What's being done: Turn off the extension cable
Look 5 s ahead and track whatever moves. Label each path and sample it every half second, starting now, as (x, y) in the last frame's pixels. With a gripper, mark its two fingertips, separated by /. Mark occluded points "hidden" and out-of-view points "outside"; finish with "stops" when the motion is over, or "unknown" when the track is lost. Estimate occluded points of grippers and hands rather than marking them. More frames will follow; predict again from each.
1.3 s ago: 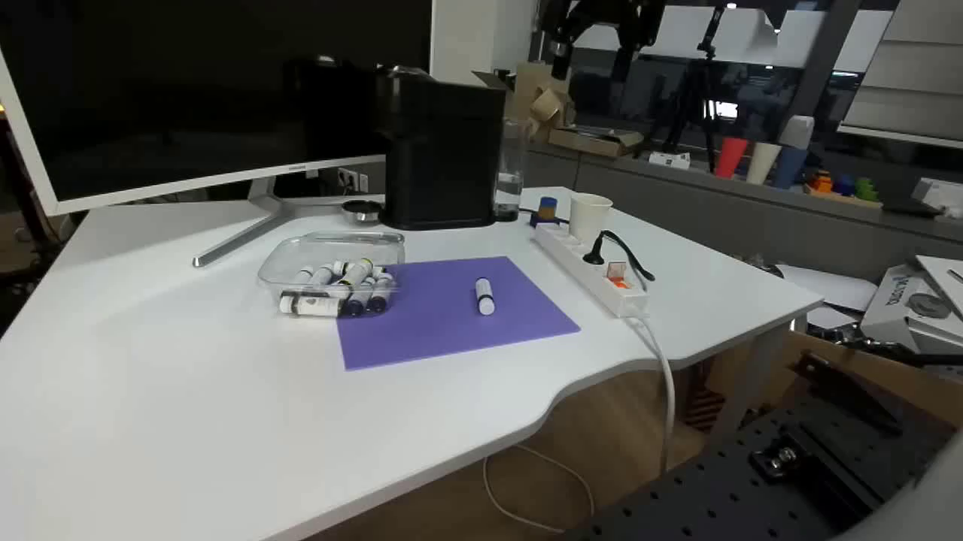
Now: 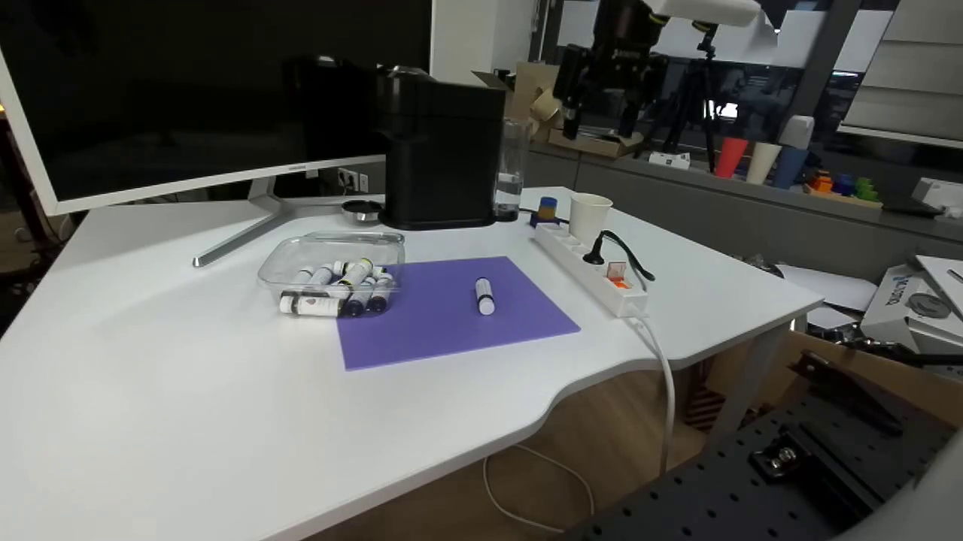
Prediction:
gripper: (621, 137)/(572, 139) (626, 206)/(582, 211) (624, 249)/(604, 252) (622, 264)/(622, 265) (628, 269)/(628, 270) (628, 276)/(628, 276) (612, 277)/(612, 278) stops

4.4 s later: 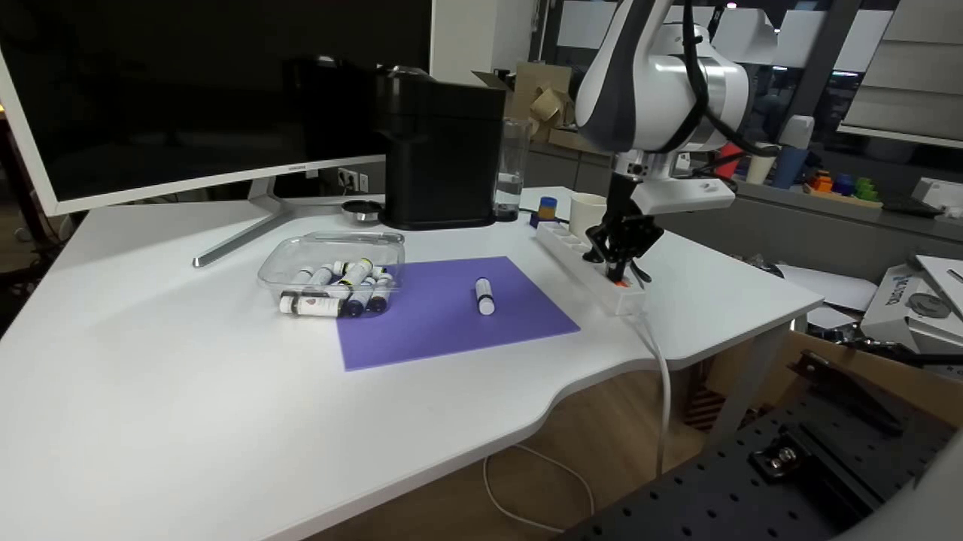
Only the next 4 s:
gripper: (614, 277)/(614, 277) (614, 278)/(613, 278) (614, 278)/(614, 278) (616, 282)/(616, 282) (622, 286)/(622, 286) (623, 286)/(623, 286) (628, 279)/(627, 280) (646, 201)/(629, 205) (676, 113)/(632, 117)

